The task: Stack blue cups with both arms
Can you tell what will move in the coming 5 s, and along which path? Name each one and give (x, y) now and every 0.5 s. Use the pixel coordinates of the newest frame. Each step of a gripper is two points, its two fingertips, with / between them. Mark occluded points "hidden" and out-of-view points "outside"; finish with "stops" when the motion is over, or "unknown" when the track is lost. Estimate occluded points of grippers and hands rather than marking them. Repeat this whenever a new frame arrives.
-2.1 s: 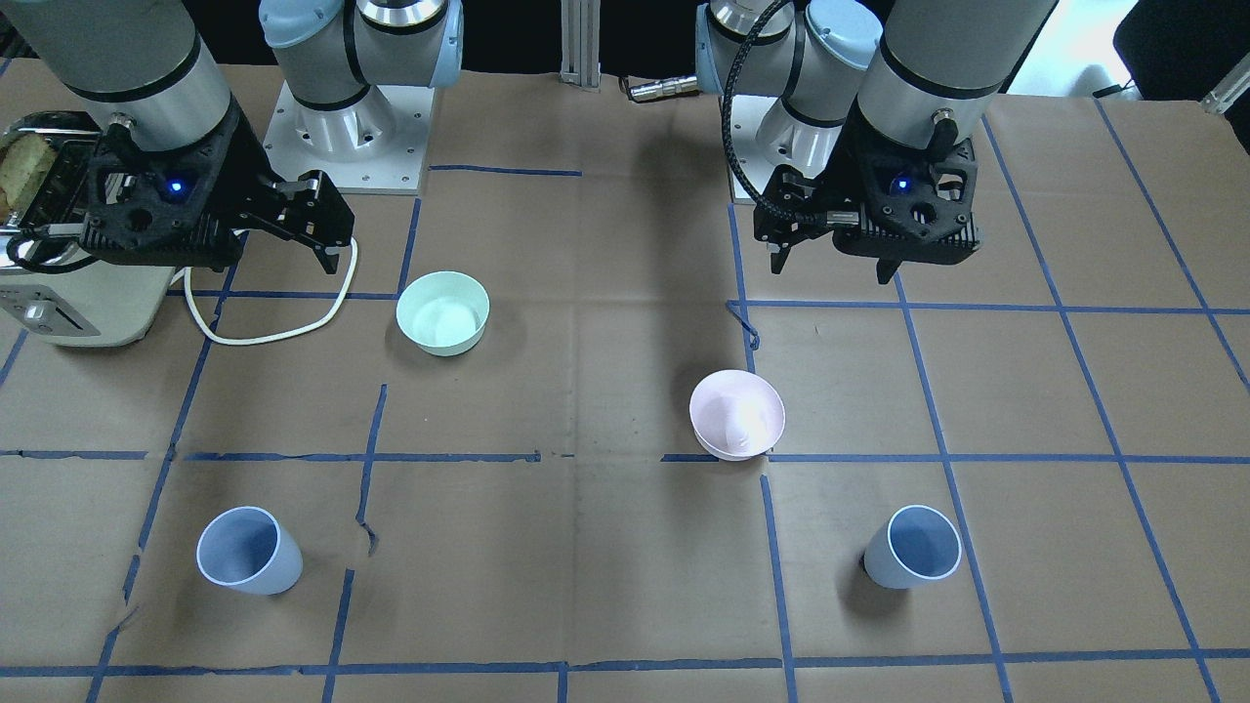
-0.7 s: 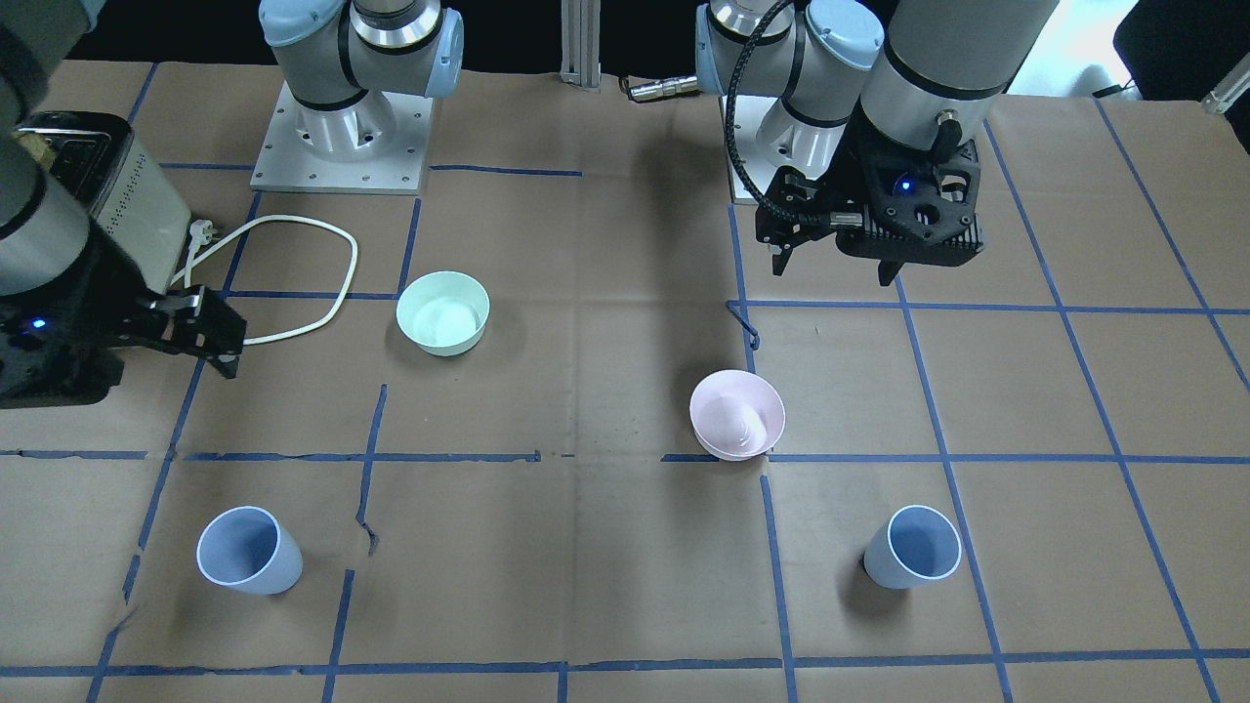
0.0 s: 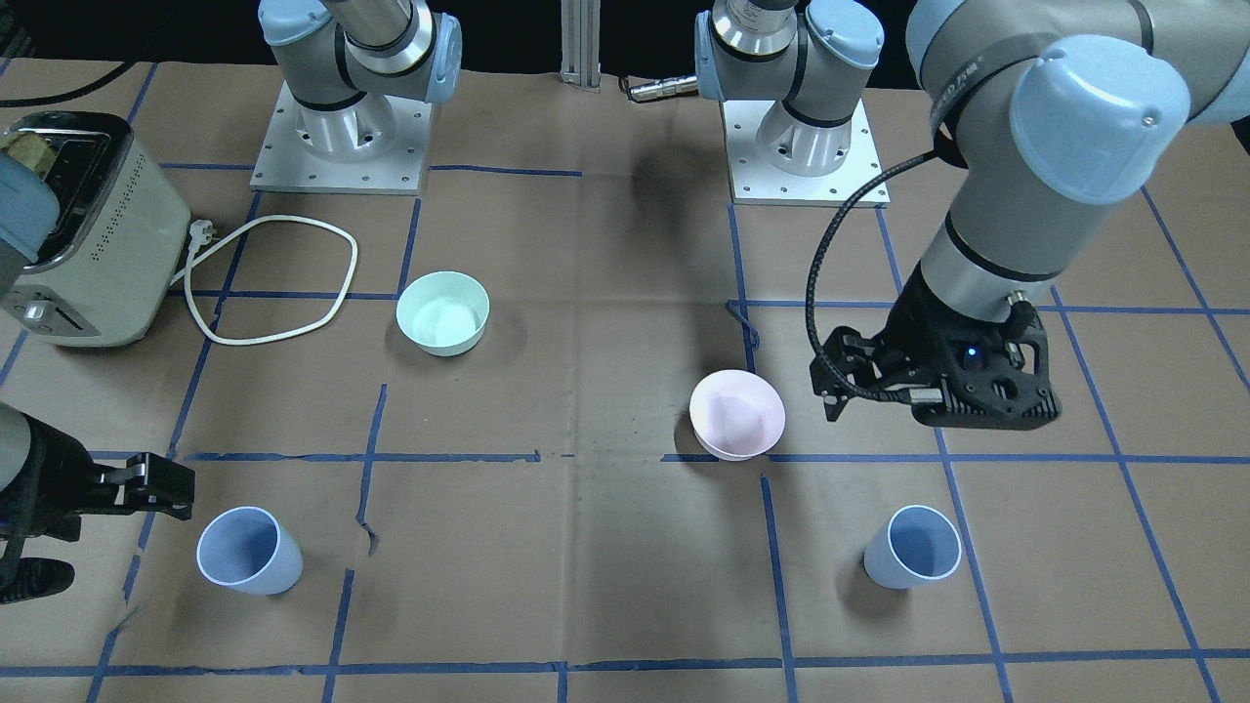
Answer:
blue cup: (248, 551) (248, 551) (242, 539) (214, 485) (187, 431) (173, 390) (182, 369) (202, 364) (228, 369) (254, 374) (373, 419)
blue cup: (912, 547) (912, 547) (908, 547) (892, 548) (875, 550) (808, 553) (659, 560) (599, 562) (594, 560) stops
robot's left gripper: (924, 411)/(829, 407) (937, 525)/(848, 522) (916, 537)/(835, 536) (886, 545)/(838, 545) (867, 549)/(862, 549) (789, 554)/(783, 554) (610, 566)/(606, 566) (563, 548)/(551, 546) (609, 514)/(540, 506) (754, 390)/(651, 386) (830, 313)/(731, 310)
robot's right gripper: (182, 511)/(77, 529) (224, 546)/(132, 557) (238, 549)/(176, 554) (212, 555)/(200, 556) (150, 491)/(145, 491) (122, 373)/(117, 373) (136, 364)/(131, 364) (139, 365)/(134, 365) (139, 367)/(134, 367) (187, 372)/(182, 372) (345, 410)/(340, 409)

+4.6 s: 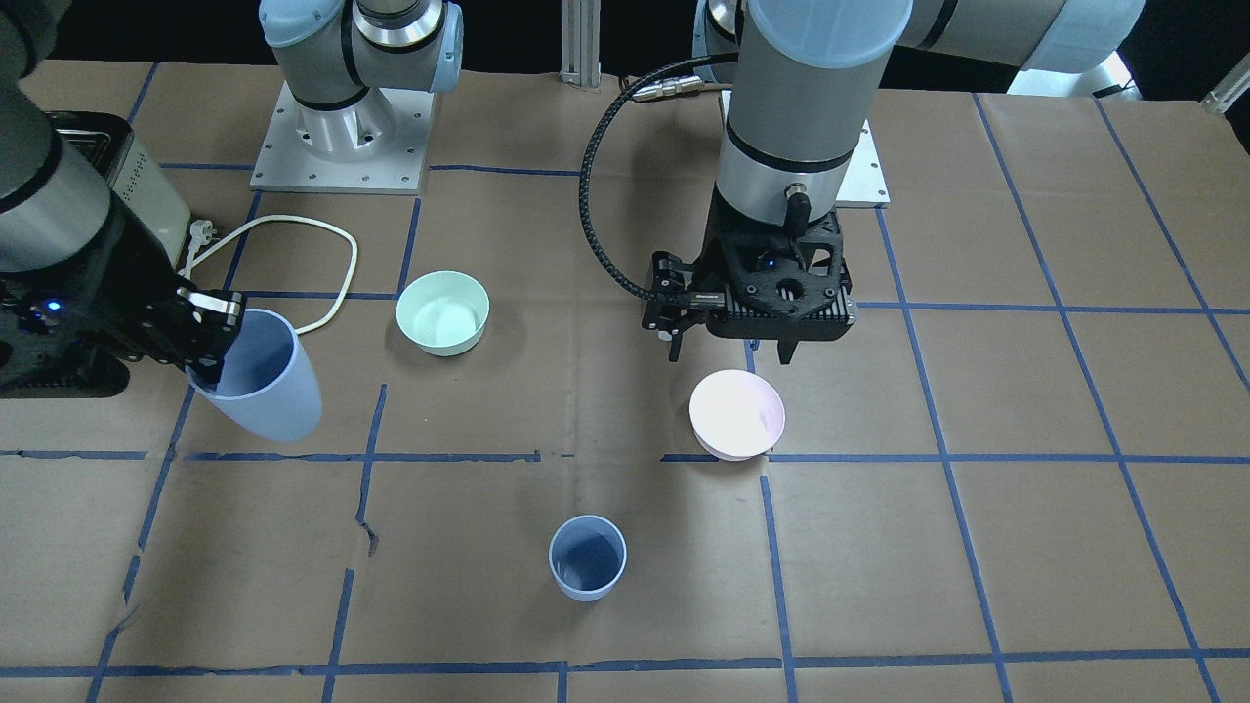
blue cup: (260, 375) (406, 431) (492, 473) (536, 503) (580, 533) (590, 544) stops
robot's left gripper: (774, 366)/(673, 364) (841, 301)/(744, 299) (867, 261)/(771, 261) (871, 251)/(775, 252) stops
robot's right gripper: (219, 377)/(213, 377) (379, 423)/(374, 422) (503, 483)/(498, 482) (550, 522)/(546, 521) (554, 535)/(549, 534) (564, 555)/(547, 551) (582, 526)/(507, 512) (470, 416)/(367, 404) (360, 281)/(259, 273) (357, 267)/(259, 259) (355, 269)/(258, 261)

